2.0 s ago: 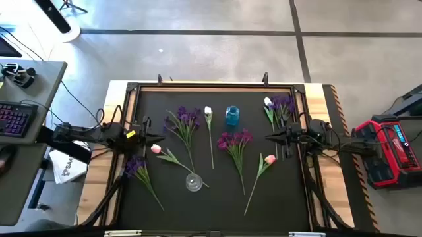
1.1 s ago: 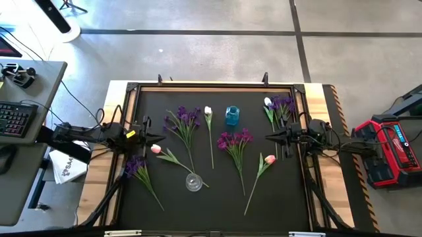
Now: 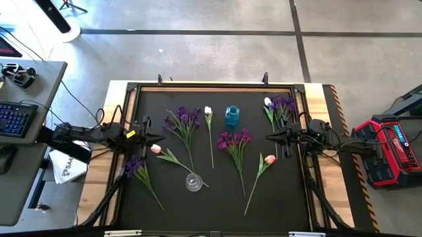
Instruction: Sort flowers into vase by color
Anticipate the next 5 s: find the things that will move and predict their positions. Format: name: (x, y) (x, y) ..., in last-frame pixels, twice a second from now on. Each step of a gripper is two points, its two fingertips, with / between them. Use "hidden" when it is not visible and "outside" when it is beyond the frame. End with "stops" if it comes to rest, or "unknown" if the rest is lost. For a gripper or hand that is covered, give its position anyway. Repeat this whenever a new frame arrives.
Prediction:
magenta flower bunch: (236, 151) (236, 151) (236, 151) (236, 151) (236, 151) (236, 151) (236, 151) (236, 151) (228, 154) (208, 159) (213, 130)
pink tulip: (260, 176) (260, 176) (260, 176) (260, 176) (260, 176) (260, 176) (260, 176) (260, 176) (263, 177) (272, 179) (274, 180)
right gripper: (265, 136)/(265, 138) (265, 136)/(265, 138) (265, 134)/(265, 136) (266, 128)/(266, 130) (265, 124)/(265, 128) (255, 128)/(253, 135) (241, 146)/(241, 157) (236, 160)/(237, 170) (233, 164)/(234, 169) (219, 163)/(219, 166) (219, 138)/(219, 141)

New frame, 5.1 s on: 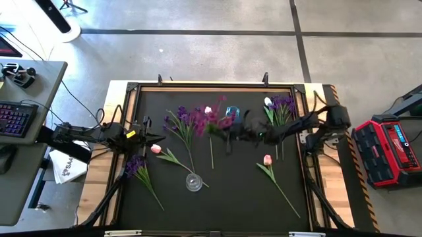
magenta flower bunch: (215, 123) (235, 97) (239, 87) (237, 87) (231, 93) (231, 89) stops
left gripper: (166, 137)/(166, 138) (166, 137)/(166, 138) (166, 137)/(166, 138) (166, 137)/(166, 138) (166, 137)/(166, 138) (166, 130)/(166, 131) (168, 126)/(168, 127) (170, 131)/(169, 134) (170, 140)/(167, 146) (170, 150)/(166, 157) (169, 151)/(165, 158)
right gripper: (220, 132)/(220, 134) (233, 107)/(232, 109) (236, 99)/(234, 101) (236, 98)/(234, 101) (235, 100)/(232, 105) (243, 100)/(237, 108) (246, 112)/(241, 121) (241, 123)/(239, 132) (235, 128)/(236, 138) (230, 134)/(233, 144) (227, 136)/(231, 146)

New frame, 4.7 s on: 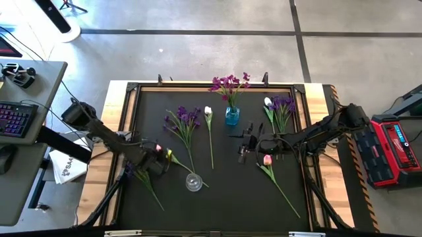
pink tulip: (175, 161) (174, 155) (174, 150) (173, 146) (173, 145) (171, 146) (165, 139) (172, 132) (178, 146) (175, 158) (182, 160)
left gripper: (169, 153)/(165, 161) (169, 149)/(166, 155) (169, 145)/(167, 149) (170, 142)/(168, 144) (170, 140)/(168, 142) (169, 136)/(166, 138) (167, 130)/(165, 131) (176, 125)/(175, 127) (180, 142)/(179, 144) (175, 154)/(174, 157) (184, 158)/(183, 161)
right gripper: (228, 136)/(232, 146) (227, 137)/(230, 146) (227, 137)/(227, 146) (226, 137)/(226, 146) (226, 137)/(226, 146) (226, 137)/(226, 146) (226, 138)/(226, 147) (227, 147)/(231, 156) (232, 155)/(237, 165) (237, 155)/(239, 166) (238, 154)/(239, 165)

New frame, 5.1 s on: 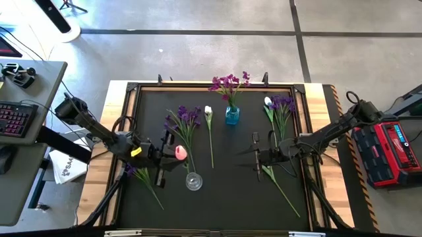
pink tulip: (184, 161) (193, 161) (186, 158) (182, 156) (182, 156) (181, 155) (184, 154) stops
left gripper: (187, 159)/(186, 161) (194, 155)/(193, 159) (185, 151)/(187, 158) (179, 149)/(182, 159) (178, 149)/(181, 161) (177, 149)/(179, 163) (176, 152)/(178, 166) (170, 147)/(173, 160) (163, 160)/(159, 172) (156, 170)/(148, 181) (153, 173)/(144, 184)
right gripper: (238, 154)/(239, 165) (238, 156)/(239, 167) (238, 156)/(239, 168) (238, 156)/(239, 167) (239, 155)/(240, 166) (239, 154)/(240, 165) (239, 154)/(240, 165) (236, 152)/(238, 163) (257, 142)/(258, 153) (272, 133)/(273, 145) (275, 129)/(278, 139)

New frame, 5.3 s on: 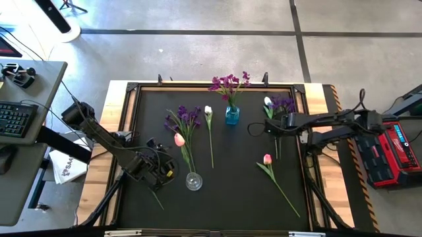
purple flower bunch: (282, 117) (280, 119) (279, 120) (277, 120) (274, 114) (267, 102) (255, 93) (246, 87) (241, 84) (237, 83) (237, 86)
right gripper: (275, 128)/(280, 134) (276, 130)/(280, 132) (276, 130)/(279, 132) (275, 130)/(279, 132) (273, 127)/(276, 129) (266, 120)/(267, 122) (253, 112)/(252, 114) (243, 105)/(241, 107) (239, 100)/(237, 102) (238, 99)/(235, 102) (241, 102)/(236, 107)

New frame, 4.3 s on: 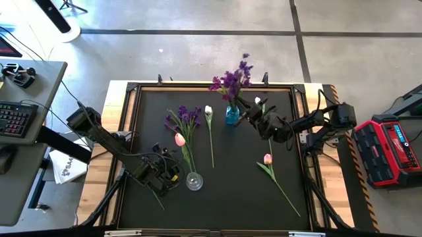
white tulip: (210, 130) (210, 130) (210, 130) (210, 130) (210, 130) (210, 130) (210, 130) (210, 130) (210, 130) (211, 130) (218, 139)
left gripper: (153, 178)/(144, 188) (153, 177)/(144, 187) (153, 177)/(144, 187) (154, 174)/(146, 185) (158, 168)/(150, 180) (164, 157)/(157, 169) (170, 146)/(164, 159) (163, 153)/(156, 166) stops
right gripper: (237, 97)/(235, 99) (240, 100)/(235, 105) (243, 103)/(236, 110) (242, 102)/(236, 111) (239, 107)/(234, 116) (235, 121)/(230, 131) (230, 136)/(227, 146) (215, 138)/(212, 150) (208, 128)/(207, 138) (210, 128)/(211, 132) (217, 137)/(218, 140)

